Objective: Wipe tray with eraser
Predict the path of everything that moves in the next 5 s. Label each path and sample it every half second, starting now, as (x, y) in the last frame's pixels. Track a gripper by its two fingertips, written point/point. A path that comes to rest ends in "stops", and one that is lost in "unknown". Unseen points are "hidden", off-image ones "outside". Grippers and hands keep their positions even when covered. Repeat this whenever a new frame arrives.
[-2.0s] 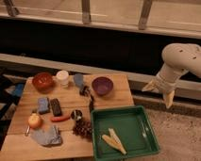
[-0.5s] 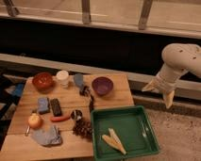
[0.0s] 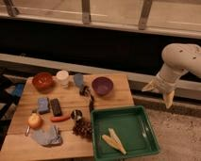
robot's right gripper: (147, 92)/(170, 107) (142, 91)/(165, 104) (117, 90)/(140, 98) (107, 93)/(130, 99) (105, 89)/(128, 96) (86, 87)/(109, 90) (64, 89)/(88, 90) (65, 88)/(89, 89) (55, 89)/(78, 90) (47, 93)/(70, 91) (45, 94)/(68, 93)

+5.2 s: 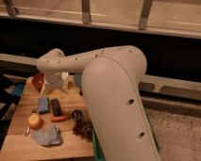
black eraser: (56, 107) (56, 107) (56, 107) (56, 107) (56, 107) (56, 107) (56, 107) (57, 107) (58, 107) (59, 107) (64, 104)
robot's right gripper: (46, 94)/(69, 92) (47, 97)/(69, 95) (48, 99)/(69, 98) (49, 101)/(69, 100) (50, 103)/(70, 102) (55, 98)/(74, 98) (52, 99)/(72, 99) (51, 101)/(71, 101) (55, 103)/(67, 103) (59, 103)/(62, 104) (58, 96)/(62, 96)

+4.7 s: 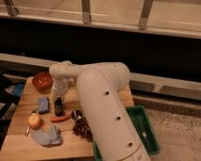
black eraser: (59, 107) (67, 103) (75, 100) (88, 102) (96, 103) (99, 102) (119, 106) (136, 116) (136, 118) (135, 123) (132, 130)
robot's right gripper: (59, 102)/(62, 102) (59, 91)/(63, 91) (72, 90)/(76, 91) (93, 95)/(96, 97) (97, 97)/(101, 99) (103, 96)/(106, 97) (123, 98)/(126, 101) (141, 109)/(144, 112) (142, 110)/(145, 113) (140, 117)/(143, 120) (136, 124)/(138, 127)

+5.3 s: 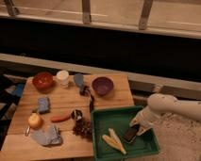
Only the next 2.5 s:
black eraser: (131, 134) (139, 131) (129, 127) (126, 130) (132, 131) (128, 127)
green tray: (124, 133) (129, 132) stops
yellow banana peel: (114, 142) (119, 141) (119, 142) (121, 145) (122, 147) (122, 147)
robot's right gripper: (136, 128)/(139, 131) (145, 125)/(148, 128) (135, 119)/(137, 122) (128, 124)/(131, 127) (139, 128)/(142, 131) (134, 121)/(137, 124)

